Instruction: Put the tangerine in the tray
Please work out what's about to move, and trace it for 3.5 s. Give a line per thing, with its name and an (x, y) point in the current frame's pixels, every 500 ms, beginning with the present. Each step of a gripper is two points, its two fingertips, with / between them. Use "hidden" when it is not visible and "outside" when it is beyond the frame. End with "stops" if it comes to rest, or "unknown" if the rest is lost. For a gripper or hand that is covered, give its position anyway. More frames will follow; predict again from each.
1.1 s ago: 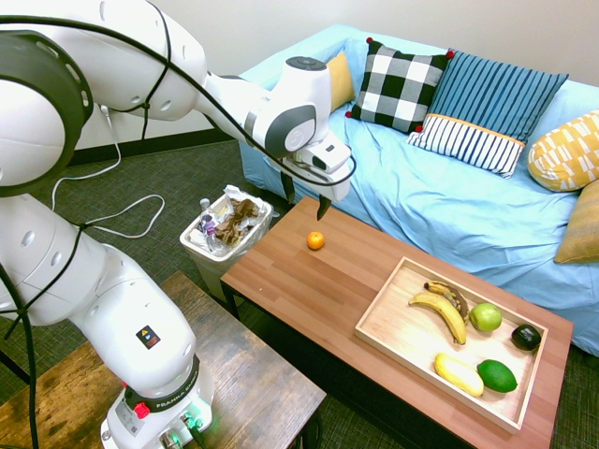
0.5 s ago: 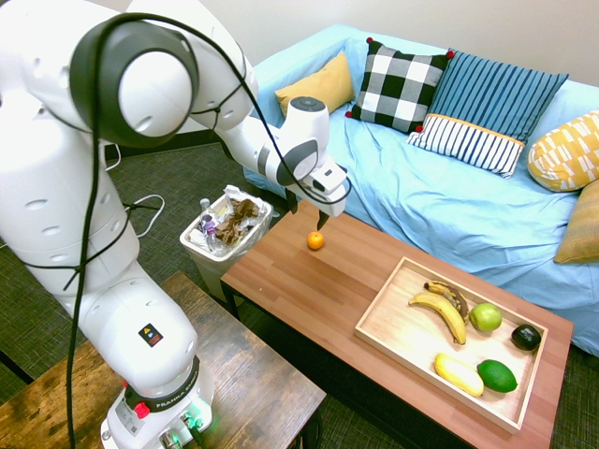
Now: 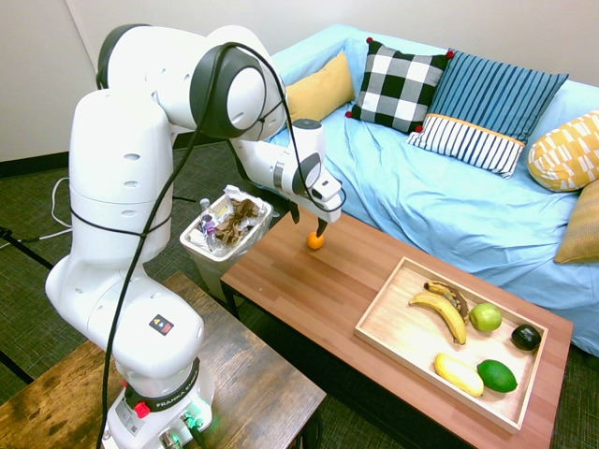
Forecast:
orange tangerine: (315, 240) (315, 240) (315, 240) (316, 241) (356, 242) (390, 257) (408, 298) (417, 320)
gripper: (319, 233)/(299, 220) (326, 243)/(308, 231) (327, 245)/(310, 232) (324, 245)/(313, 237) (340, 235)/(332, 228) (407, 264)/(399, 254) (432, 320)/(425, 309) (420, 327)/(414, 316)

